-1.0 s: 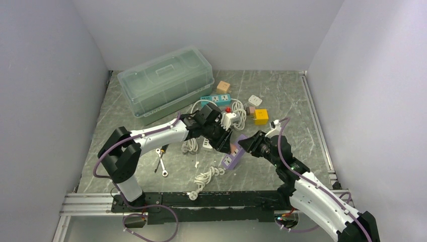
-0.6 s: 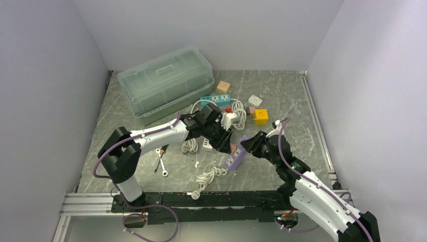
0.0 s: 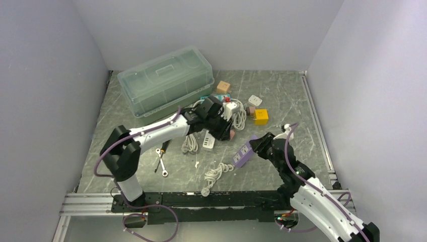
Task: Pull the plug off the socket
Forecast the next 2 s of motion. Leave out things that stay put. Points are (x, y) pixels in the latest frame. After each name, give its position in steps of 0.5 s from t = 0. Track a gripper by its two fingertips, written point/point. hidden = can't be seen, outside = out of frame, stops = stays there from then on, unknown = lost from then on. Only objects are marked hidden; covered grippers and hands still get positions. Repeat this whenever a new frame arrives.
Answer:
purple power strip: (246, 152) (256, 152) (256, 155) stops
pink cube plug: (231, 134) (240, 137) hidden (238, 154) (238, 154)
robot's left gripper: (227, 136)/(230, 139) (237, 139)/(240, 142) (236, 143)/(243, 149) (233, 136)/(245, 148) (185, 99)/(203, 102)
robot's right gripper: (252, 141)/(256, 143) (263, 143)/(268, 147) (260, 144)/(268, 150) (261, 143)/(275, 155) (269, 119)/(288, 127)

